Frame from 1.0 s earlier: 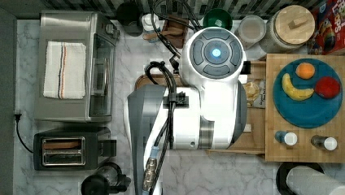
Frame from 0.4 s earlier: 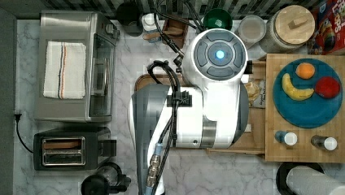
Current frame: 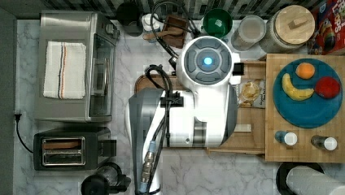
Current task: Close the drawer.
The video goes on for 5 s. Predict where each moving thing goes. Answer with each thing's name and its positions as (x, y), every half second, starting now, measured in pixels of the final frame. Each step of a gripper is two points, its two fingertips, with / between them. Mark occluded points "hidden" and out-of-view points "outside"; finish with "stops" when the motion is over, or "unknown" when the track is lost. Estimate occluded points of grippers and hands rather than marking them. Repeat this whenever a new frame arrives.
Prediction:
wooden drawer with black handle: (237, 106) (237, 106) (237, 106) (237, 106) (237, 106) (237, 106) (237, 106) (240, 106) (250, 106) (264, 107) (285, 107)
bag of chips: (244, 94) (244, 94) (244, 94) (244, 94) (244, 94) (244, 94) (244, 94) (247, 94) (256, 94) (270, 94) hidden
small pale wooden block: (236, 128) (236, 128) (236, 128) (236, 128) (236, 128) (236, 128) (236, 128) (239, 128) (247, 128) (262, 129) hidden
gripper: (199, 86)/(182, 72) (182, 95)/(159, 84) (165, 84)/(157, 82) (167, 82)/(162, 82) (173, 90)/(168, 90) (176, 98)/(172, 98) (178, 98)/(173, 99) (193, 97)/(189, 98) (204, 97)/(200, 98) (218, 96)/(213, 97) (240, 94)/(236, 95)

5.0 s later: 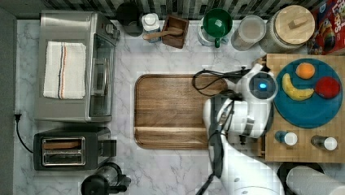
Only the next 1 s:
wooden drawer with black handle: (285, 107) (291, 107) (293, 107)
gripper: (240, 94)/(236, 95) (249, 95)/(245, 95) (249, 94)/(245, 95)

